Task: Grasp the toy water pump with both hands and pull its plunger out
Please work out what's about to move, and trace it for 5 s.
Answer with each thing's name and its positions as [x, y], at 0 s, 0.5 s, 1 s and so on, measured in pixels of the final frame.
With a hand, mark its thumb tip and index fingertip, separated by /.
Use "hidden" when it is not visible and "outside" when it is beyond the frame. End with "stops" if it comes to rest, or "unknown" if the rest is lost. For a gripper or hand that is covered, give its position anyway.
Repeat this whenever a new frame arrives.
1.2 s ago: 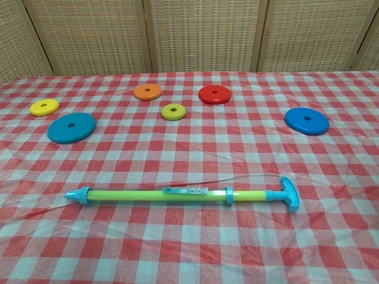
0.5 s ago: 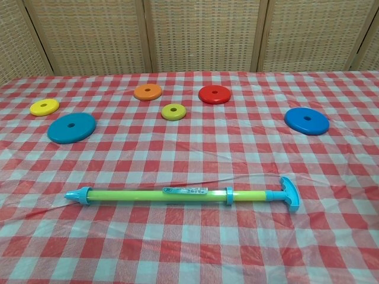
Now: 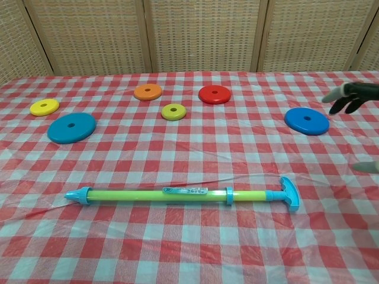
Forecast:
green and blue toy water pump: [184, 196] [184, 196] [184, 196] [184, 196] [183, 195] [176, 184] [170, 134] [165, 99] [165, 88] [168, 87] [171, 86]
left robot hand: outside outside outside outside outside outside outside [36, 79]/[54, 34] [64, 84]/[79, 50] [103, 92]/[112, 74] [107, 98]/[115, 82]
right robot hand: [353, 167]/[323, 101] [262, 179]/[246, 137] [249, 188]/[240, 164] [264, 195]/[255, 173] [271, 203]/[265, 186] [270, 192]/[270, 179] [263, 143]/[264, 130] [254, 105]/[255, 92] [251, 93]/[251, 80] [252, 91]/[252, 79] [255, 91]/[256, 78]

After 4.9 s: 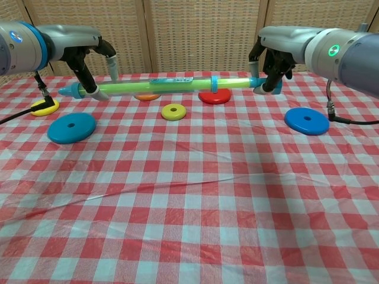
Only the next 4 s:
green and blue toy water pump: [171, 86] [171, 87] [169, 89] [162, 88] [164, 83] [172, 83] [187, 90] [213, 124] [211, 138]
left robot hand: [107, 98]/[115, 81] [104, 99]/[111, 85] [98, 101]/[104, 88] [65, 104]/[72, 91] [45, 99]/[50, 88] [52, 101]/[59, 89] [59, 105]/[67, 86] [64, 115]/[80, 63] [43, 114]/[59, 52]
right robot hand: [255, 91]/[255, 78] [259, 91]/[259, 78] [264, 91]/[264, 78] [283, 85]/[284, 73] [309, 77]/[312, 65] [320, 75]/[323, 63] [333, 78]/[334, 61] [354, 100]/[340, 59] [369, 101]/[354, 44]

